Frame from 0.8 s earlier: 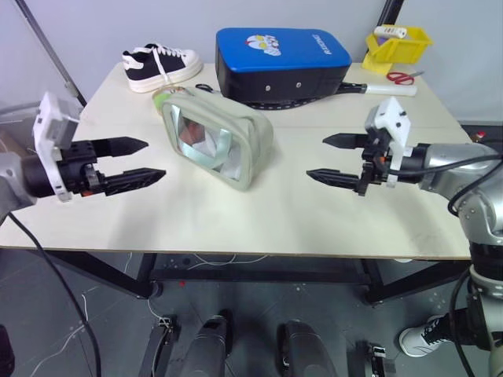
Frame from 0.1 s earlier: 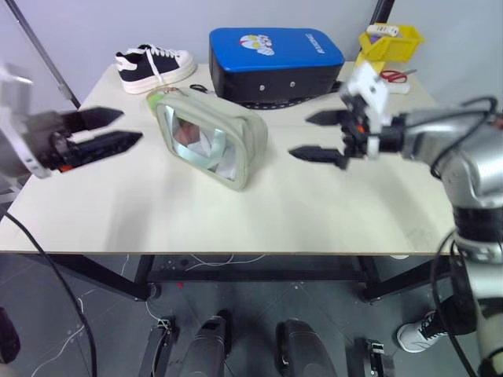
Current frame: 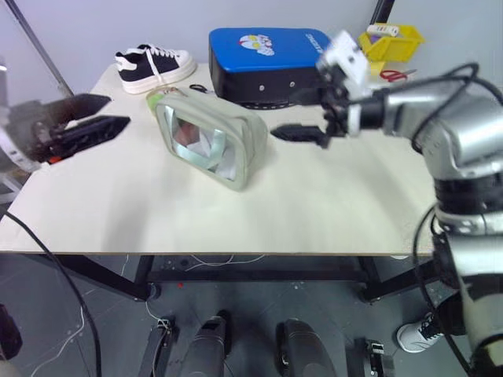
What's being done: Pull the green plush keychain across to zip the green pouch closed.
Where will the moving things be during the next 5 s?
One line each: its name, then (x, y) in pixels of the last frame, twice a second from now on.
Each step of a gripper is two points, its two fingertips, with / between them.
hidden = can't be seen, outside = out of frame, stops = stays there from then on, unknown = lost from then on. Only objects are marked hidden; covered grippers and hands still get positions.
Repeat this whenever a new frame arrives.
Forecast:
green pouch with clear window: (211, 138) (209, 138) (205, 136) (224, 153) (242, 172) (248, 176) (253, 174) (255, 169) (255, 170) stops
green plush keychain: (157, 101) (154, 101) (149, 99) (158, 129) (173, 153) (178, 156) (182, 158) (183, 159) (182, 157) (220, 148) (244, 142)
left gripper: (111, 98)/(130, 119) (111, 105)/(130, 127) (111, 111)/(130, 134) (119, 116)/(137, 138) (129, 119)/(146, 141) (138, 119)/(153, 142) (153, 130)/(167, 153) (172, 150)/(181, 167) (179, 158)/(182, 161) (206, 134)/(215, 156) (212, 135)/(222, 159)
right gripper: (288, 97)/(270, 132) (237, 104)/(233, 131) (201, 107)/(206, 127) (241, 130)/(237, 148) (265, 156)/(263, 177) (282, 164)/(281, 184) (301, 162)/(296, 176) (306, 154)/(300, 166) (306, 156)/(299, 167) (304, 158)/(297, 170) (303, 160)/(297, 172)

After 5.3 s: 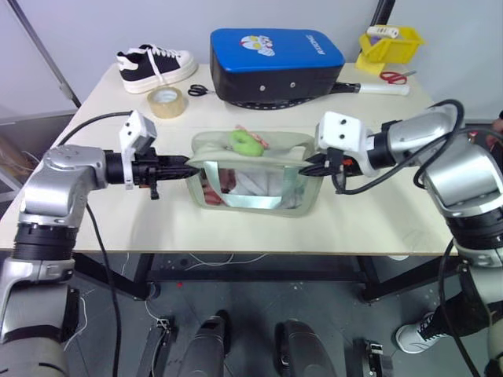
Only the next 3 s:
green pouch with clear window: (255, 174) (256, 172) (258, 170) (261, 168) (266, 181) (265, 182) (263, 177)
green plush keychain: (247, 143) (272, 138) (322, 130) (367, 127) (343, 190) (338, 197) (325, 206)
left gripper: (193, 160)/(200, 170) (198, 161)/(204, 167) (199, 162)/(205, 168) (200, 163)/(206, 169) (203, 167)/(209, 173) (201, 167)/(208, 176) (191, 156)/(205, 180)
right gripper: (304, 160)/(298, 172) (316, 150)/(312, 167) (343, 134)/(340, 144) (368, 124)/(365, 129) (345, 188)/(347, 195) (345, 182)/(341, 193) (365, 152)/(345, 178)

